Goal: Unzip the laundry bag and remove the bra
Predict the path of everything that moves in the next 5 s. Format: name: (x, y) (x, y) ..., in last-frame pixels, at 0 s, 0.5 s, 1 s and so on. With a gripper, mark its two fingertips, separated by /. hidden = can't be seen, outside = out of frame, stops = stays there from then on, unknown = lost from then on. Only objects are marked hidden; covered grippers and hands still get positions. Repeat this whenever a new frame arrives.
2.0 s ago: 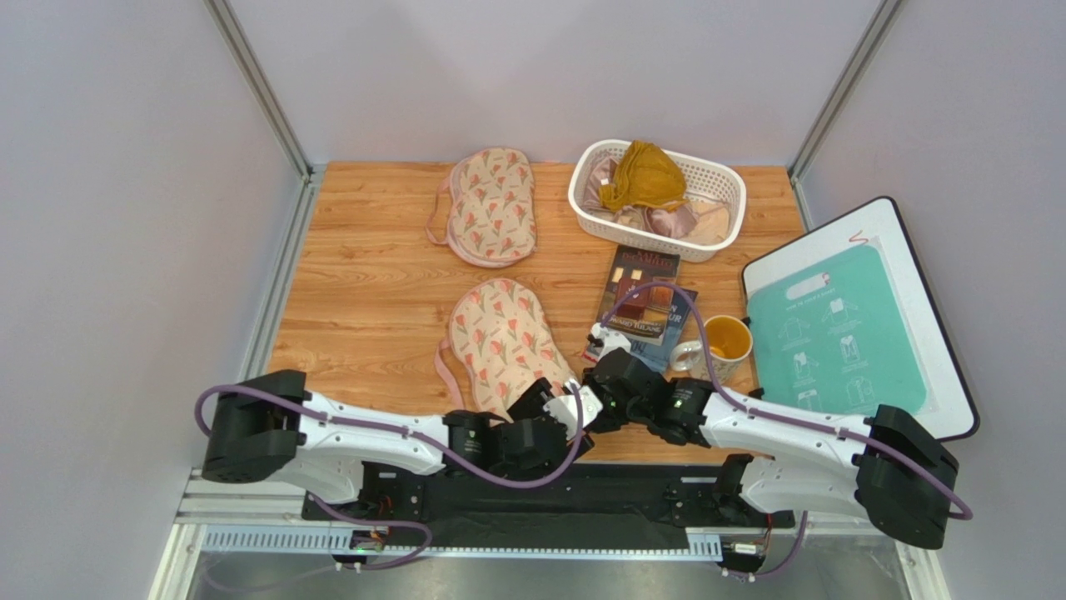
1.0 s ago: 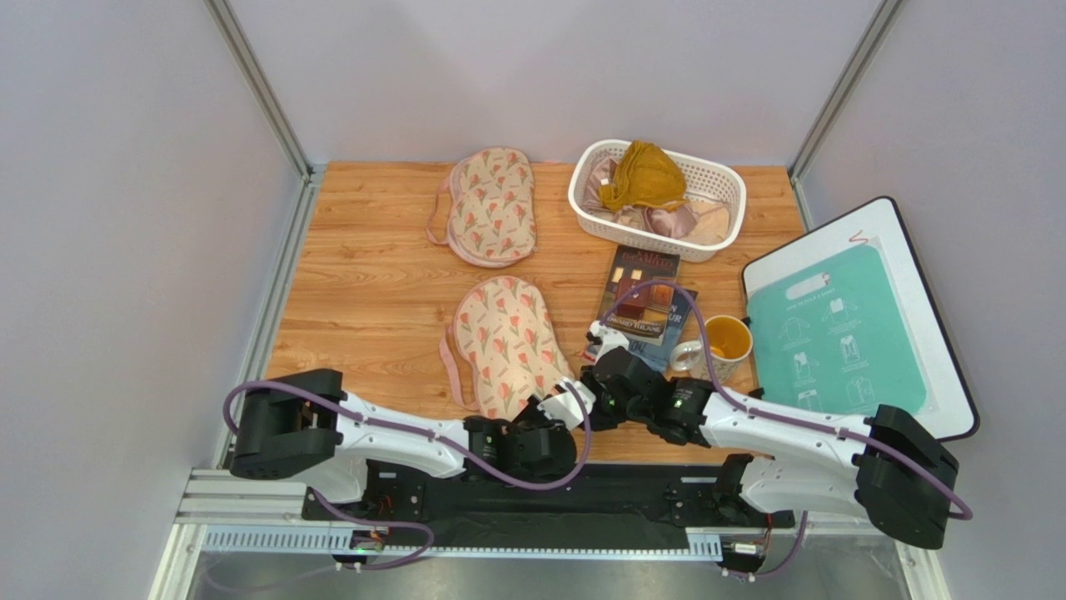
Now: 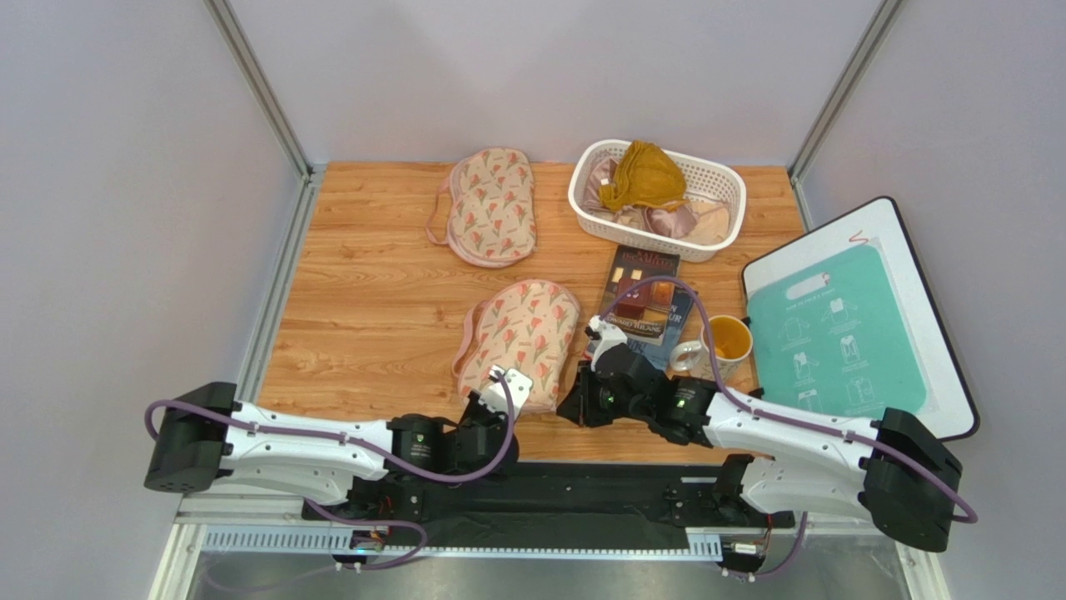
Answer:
robot's left gripper: (502, 409)/(502, 409) (493, 401)/(522, 428) (530, 414)/(555, 448) (542, 419)/(542, 419) (535, 415)/(535, 415) (522, 414)/(522, 414) (517, 397)/(555, 429) (442, 350)/(485, 356) (401, 380)/(443, 374) (376, 379)/(420, 367) (372, 381)/(415, 366)
robot's right gripper: (561, 411)/(561, 411) (566, 418)/(566, 418) (566, 419)/(566, 419) (564, 421)/(564, 421) (561, 413)/(561, 413) (575, 399)/(575, 399) (578, 399)/(597, 398) (583, 401)/(606, 400) (507, 403)/(529, 393) (463, 416)/(478, 404) (466, 423)/(477, 412)

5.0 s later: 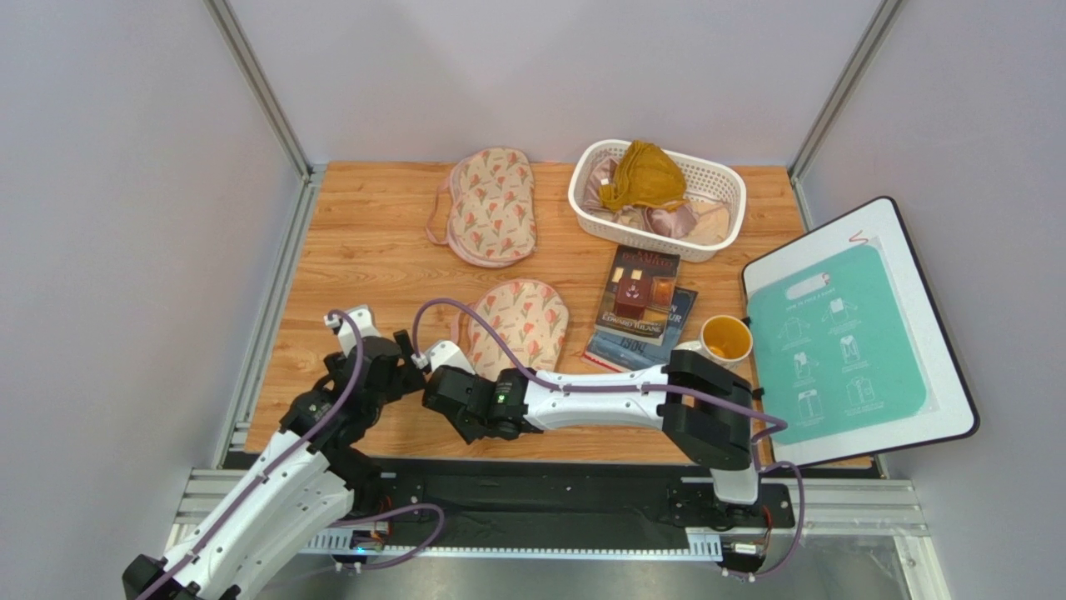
floral mesh laundry bag: (510, 357) (510, 357) (510, 357) (520, 353) (528, 352) (530, 352) (531, 352) (529, 352) (514, 354) stops
white satin bra: hidden hidden hidden (516, 355) (523, 355) (526, 355) (526, 355) (523, 355) (500, 357) (476, 358) (462, 360)
robot's left gripper: (372, 381)/(415, 366) (371, 381)/(414, 366) (370, 382)/(413, 366) (381, 380)/(423, 368) (423, 372)/(459, 368) (457, 380)/(489, 376) (471, 379)/(487, 376) (482, 380)/(482, 380) (448, 370)/(448, 370) (425, 381)/(425, 381) (410, 378)/(410, 378)
robot's right gripper: (466, 423)/(477, 412) (466, 424)/(473, 418) (471, 424)/(471, 424) (490, 397)/(490, 397) (537, 390)/(537, 390) (543, 387)/(543, 387) (550, 385)/(550, 385) (561, 383)/(561, 383) (585, 385)/(585, 385) (588, 395)/(588, 395) (570, 405)/(612, 409)

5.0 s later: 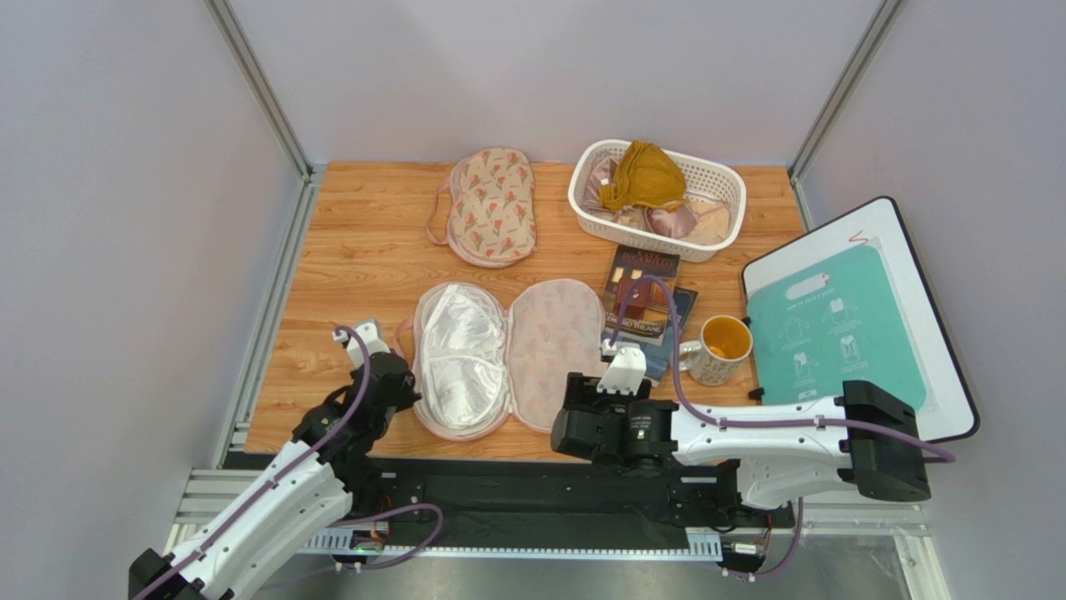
floral mesh laundry bag: (508, 358) (488, 365) stops
white satin bra: (461, 360) (442, 363) (440, 363) (436, 363) (436, 363) (437, 361) (438, 353) (441, 325) (556, 219) (670, 163) (698, 189)
robot's left gripper: (408, 378)/(408, 378) (386, 377)/(386, 377) (371, 381)/(413, 364) (371, 317)/(419, 309) (330, 333)/(378, 319) (332, 334)/(380, 321) (333, 333)/(381, 321) (334, 333)/(382, 321) (342, 333)/(389, 323) stops
robot's right gripper: (569, 405)/(613, 408) (568, 400)/(613, 402) (555, 399)/(601, 395) (493, 407)/(536, 389) (408, 413)/(447, 390) (409, 401)/(450, 379) (428, 394)/(438, 388) (445, 332)/(445, 332) (587, 201)/(587, 201) (685, 137)/(685, 137) (703, 172)/(703, 172)

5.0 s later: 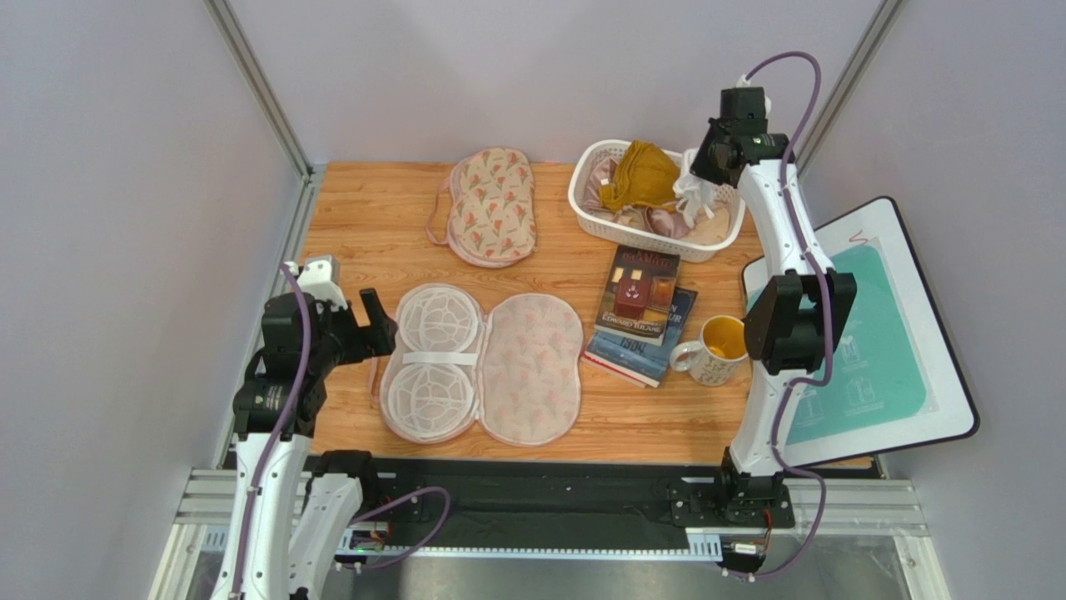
floral mesh laundry bag: (481, 367) (481, 367) (481, 367) (481, 367) (481, 367) (480, 366) (480, 364) (502, 355) (532, 343) stops
white satin bra: (700, 190) (714, 210) stops
robot's left gripper: (348, 331)/(394, 324) (351, 331)/(397, 324) (354, 329)/(399, 324) (366, 326)/(408, 325) stops
robot's right gripper: (703, 172)/(703, 172) (696, 175)/(737, 194) (682, 164)/(728, 180) (573, 328)/(618, 325) (562, 377)/(590, 376) (560, 389)/(584, 388) (576, 387)/(576, 387) (590, 337)/(590, 337) (592, 296)/(592, 296) (545, 334)/(545, 334) (513, 352)/(517, 350)

